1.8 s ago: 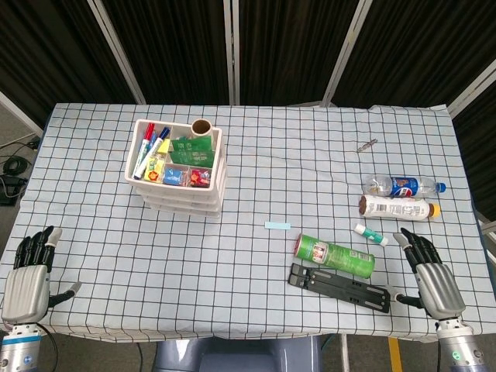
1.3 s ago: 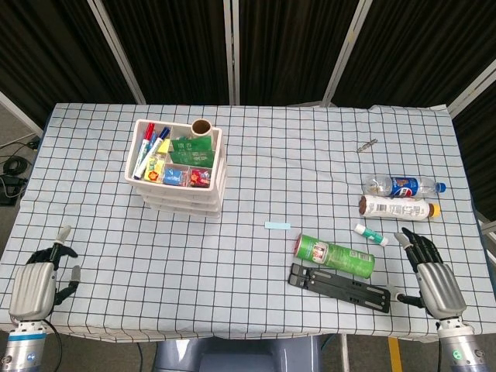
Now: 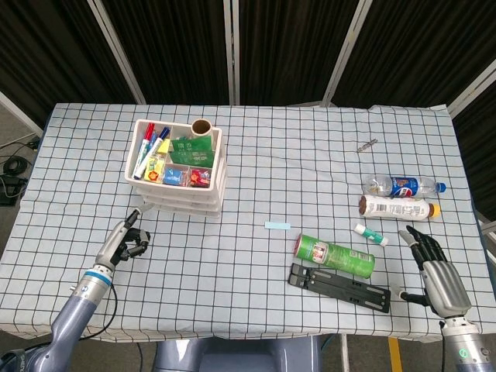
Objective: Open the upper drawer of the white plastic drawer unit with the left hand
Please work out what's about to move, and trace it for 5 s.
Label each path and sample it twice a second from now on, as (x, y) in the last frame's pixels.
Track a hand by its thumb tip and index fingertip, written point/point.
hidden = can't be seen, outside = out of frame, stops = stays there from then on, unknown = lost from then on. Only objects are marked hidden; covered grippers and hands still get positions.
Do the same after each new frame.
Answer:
clear plastic upper drawer: (176, 186) (176, 186) (176, 186) (176, 186) (177, 189) (177, 191) (177, 191) (177, 191) (179, 194) (179, 198) (179, 202)
left robot hand: (143, 232)/(153, 205) (161, 225)/(167, 200) (172, 222)/(182, 198) (176, 223)/(186, 200) (178, 225)/(187, 203) (175, 230)/(185, 209) (172, 230)/(176, 213) (175, 226)/(182, 206) (180, 227)/(189, 208) (178, 232)/(190, 214) (175, 238)/(188, 221)

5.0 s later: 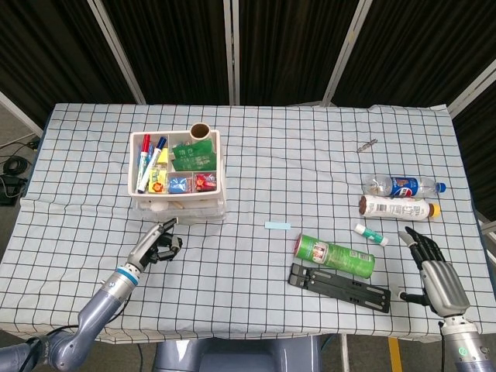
clear plastic upper drawer: (179, 202) (179, 202) (179, 202) (179, 202) (180, 205) (181, 214) (180, 219) (177, 219) (177, 224) stops
small white keychain toy: (159, 204) (159, 204) (159, 204) (159, 204) (159, 209) (158, 221) (157, 228) (153, 225) (154, 231) stops
left robot hand: (175, 238)/(188, 221) (157, 244)/(174, 225) (148, 244)/(163, 218) (148, 234)/(161, 207) (154, 234)/(168, 215) (156, 239)/(172, 229) (156, 246)/(171, 237) (152, 248)/(169, 234) (151, 254)/(169, 243) (153, 258)/(171, 248) (148, 253)/(167, 240)

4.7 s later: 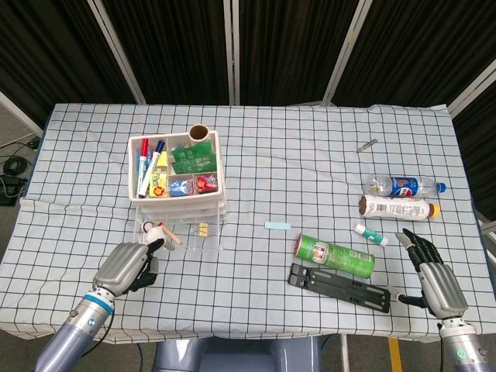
left robot hand: (154, 259)/(173, 249) (143, 250)/(163, 235) (136, 226)/(153, 215) (150, 224)/(165, 201) (157, 225)/(174, 208) (152, 234)/(181, 189) (151, 236)/(186, 190) (150, 242)/(188, 201) (148, 243)/(184, 202) (148, 242)/(184, 204) (152, 242)/(190, 205)

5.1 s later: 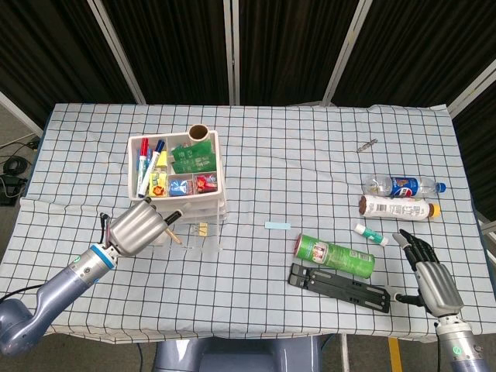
small white keychain toy: (157, 234) (162, 233) (169, 232) (172, 231) (170, 232) (170, 232) (170, 231) (172, 231) (172, 231) (169, 229) (162, 224)
left robot hand: (153, 242)/(191, 205) (158, 242)/(196, 205) (166, 241)/(204, 205) (168, 241)/(206, 206) (166, 241)/(195, 217) (166, 240)/(184, 231) (167, 240)/(183, 231) (169, 239)/(184, 232) (168, 239)/(182, 232) (164, 238)/(179, 229) (156, 234)/(172, 223)

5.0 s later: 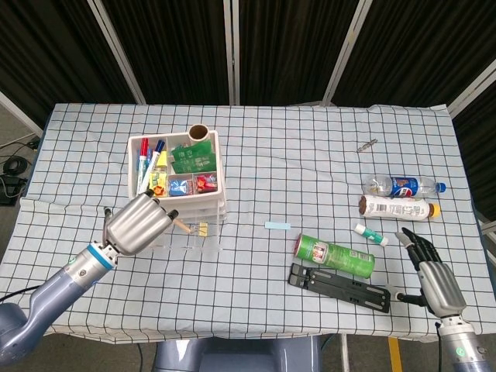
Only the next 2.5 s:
small white keychain toy: (162, 224) (120, 225) (86, 227) (99, 234) (128, 241) (125, 242)
left robot hand: (156, 234)/(172, 222) (116, 234)/(123, 222) (84, 237)/(84, 223) (97, 243)/(97, 228) (113, 245)/(112, 217) (105, 249)/(96, 209)

